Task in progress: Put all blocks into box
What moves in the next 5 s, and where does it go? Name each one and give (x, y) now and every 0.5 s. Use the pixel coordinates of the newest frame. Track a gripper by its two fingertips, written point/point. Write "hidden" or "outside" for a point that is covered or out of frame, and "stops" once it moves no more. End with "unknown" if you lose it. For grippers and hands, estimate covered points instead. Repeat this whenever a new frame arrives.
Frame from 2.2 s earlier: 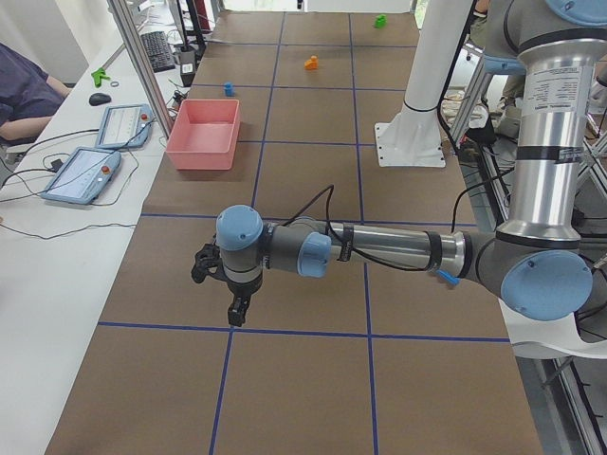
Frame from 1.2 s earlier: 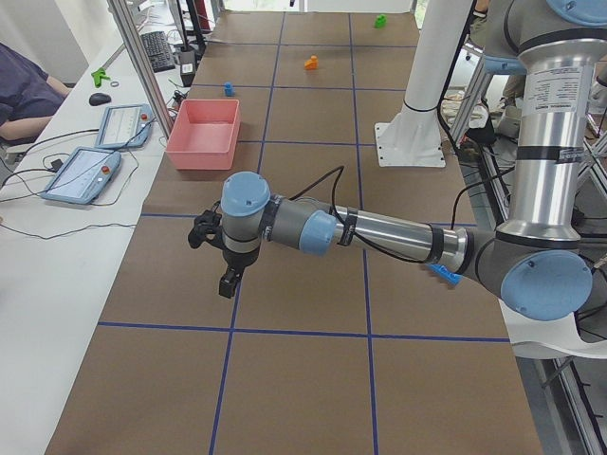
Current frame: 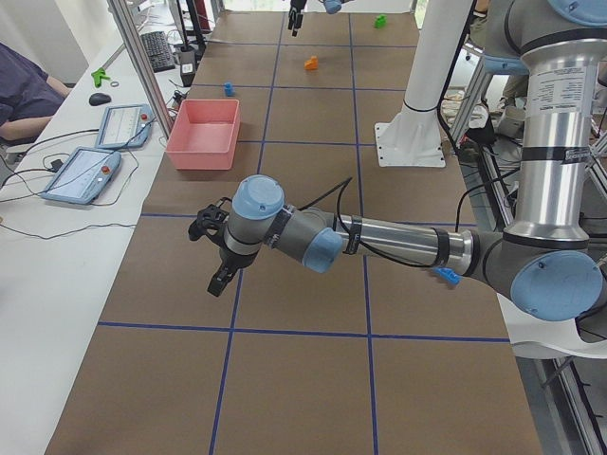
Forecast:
orange block: (311, 64) (311, 64) (311, 64) (311, 64) (303, 63) (285, 64) (251, 73) (227, 90) (226, 104) (225, 119) (225, 124)
robot's right gripper: (295, 36)/(291, 29) (302, 59)/(300, 49) (312, 63)/(309, 54) (315, 67)/(312, 57) (313, 65)/(312, 62) (290, 63)/(289, 60) (254, 74)/(254, 70) (223, 92)/(224, 87) (215, 103)/(216, 98) (216, 107)/(218, 99) (220, 95)/(223, 82)

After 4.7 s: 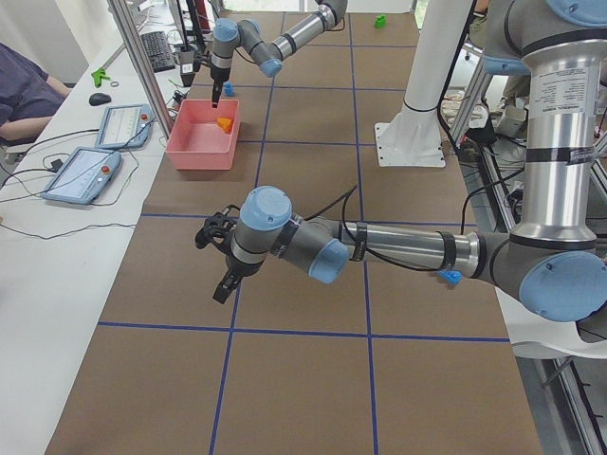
purple block: hidden hidden hidden hidden (280, 233) (280, 233) (268, 200) (239, 163) (202, 128) (201, 141) hidden
robot's left gripper: (222, 297)/(243, 270) (227, 274)/(244, 246) (248, 245)/(258, 218) (269, 234)/(276, 212) (282, 240)/(289, 221) (283, 237)/(286, 230) (277, 214)/(280, 207) (241, 150)/(244, 143) (203, 123)/(205, 117) (197, 129)/(199, 123) (206, 131)/(212, 116)
robot's right gripper: (215, 106)/(218, 94) (230, 87)/(231, 74) (263, 64)/(262, 53) (280, 54)/(278, 44) (281, 52)/(279, 42) (281, 52)/(279, 42) (281, 52)/(279, 42) (280, 52)/(278, 42) (279, 52)/(277, 41) (270, 56)/(269, 45) (252, 64)/(252, 53)

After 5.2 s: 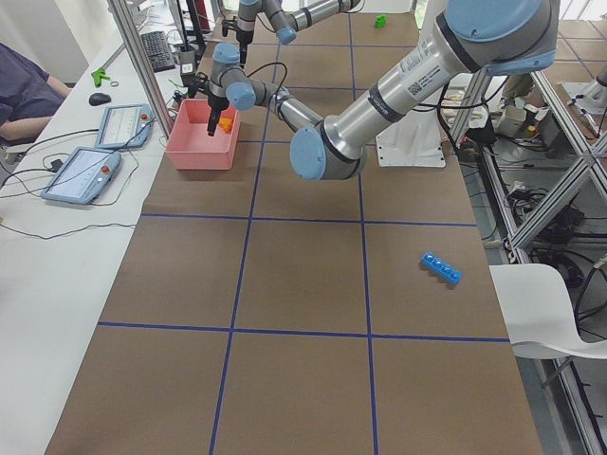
small blue block: hidden (229, 89) (229, 89) (229, 89) (225, 87) (215, 89) (205, 92) (209, 114) (215, 137) stops
robot's left gripper: (212, 138)/(218, 122) (228, 166)/(238, 148) (233, 168)/(243, 149) (234, 168)/(244, 149) (234, 168)/(244, 149) (238, 175)/(248, 156) (245, 181)/(255, 161) (246, 184)/(256, 164) (262, 202)/(271, 181) (301, 223)/(307, 200) (333, 233)/(340, 211)
robot's right gripper: (241, 69)/(241, 57) (227, 78)/(229, 67) (226, 89)/(229, 78) (229, 93)/(231, 86) (228, 90)/(229, 85) (211, 74)/(212, 71) (204, 90)/(206, 86) (207, 102)/(212, 94) (218, 85)/(223, 72) (244, 55)/(246, 44) (273, 35)/(273, 24)

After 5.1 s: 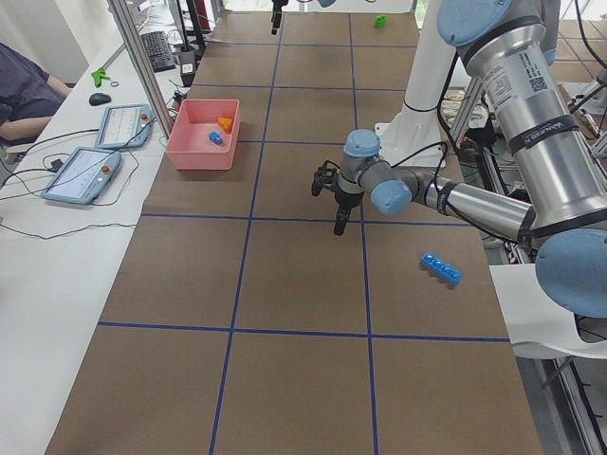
long blue block: (441, 268) (441, 268) (441, 268) (441, 268) (441, 268) (441, 268) (441, 268) hidden hidden hidden (344, 171)
robot's left gripper: (341, 235)/(348, 213) (395, 241)/(402, 221) (421, 249)/(428, 231) (418, 266)/(427, 250) (421, 261)/(430, 245) (423, 262)/(431, 247) (424, 264)/(430, 252) (425, 263)/(429, 255) (420, 250)/(423, 244) (381, 207)/(383, 200) (330, 168)/(331, 161)

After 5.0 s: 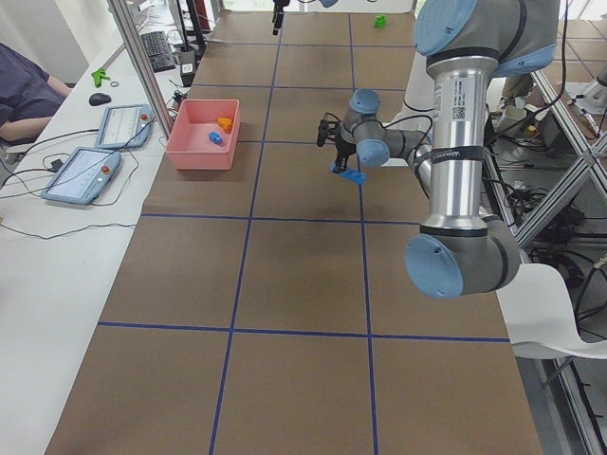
long blue block: (348, 173) (298, 148) (247, 122) (214, 112) (206, 122) (211, 143) (212, 148) stops
robot's left gripper: (335, 171)/(336, 164) (280, 138)/(281, 131) (228, 112)/(230, 106) (197, 103)/(198, 97) (193, 119)/(194, 113) (201, 129)/(202, 123) (208, 128)/(213, 114) (215, 141)/(227, 127) (221, 168)/(236, 152) stops
robot's right gripper: (276, 35)/(275, 23) (277, 36)/(277, 24) (283, 36)/(282, 24) (298, 33)/(296, 22) (316, 31)/(313, 21) (330, 23)/(327, 14) (342, 17)/(339, 8) (364, 20)/(360, 12) (385, 24)/(378, 17) (373, 26)/(367, 19) (374, 25)/(367, 18)

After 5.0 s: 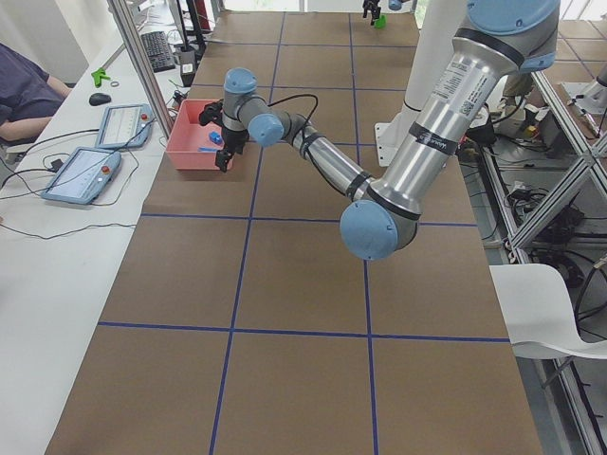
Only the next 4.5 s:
green block: (380, 21) (380, 21) (380, 21) (380, 21) (380, 21) (369, 12) (359, 4) hidden hidden (254, 43)
robot's left gripper: (223, 171)/(238, 155) (224, 170)/(238, 153) (225, 173)/(239, 156) (227, 174)/(241, 157) (228, 173)/(242, 156) (229, 173)/(243, 155) (232, 176)/(246, 159) (244, 194)/(259, 175) (241, 207)/(258, 187) (230, 225)/(249, 203)
robot's right gripper: (373, 25)/(366, 18) (378, 25)/(371, 18) (380, 25)/(374, 17) (382, 24)/(377, 18) (381, 23)/(378, 20) (371, 18)/(369, 14) outside outside (272, 2)/outside (252, 38)/(253, 35)

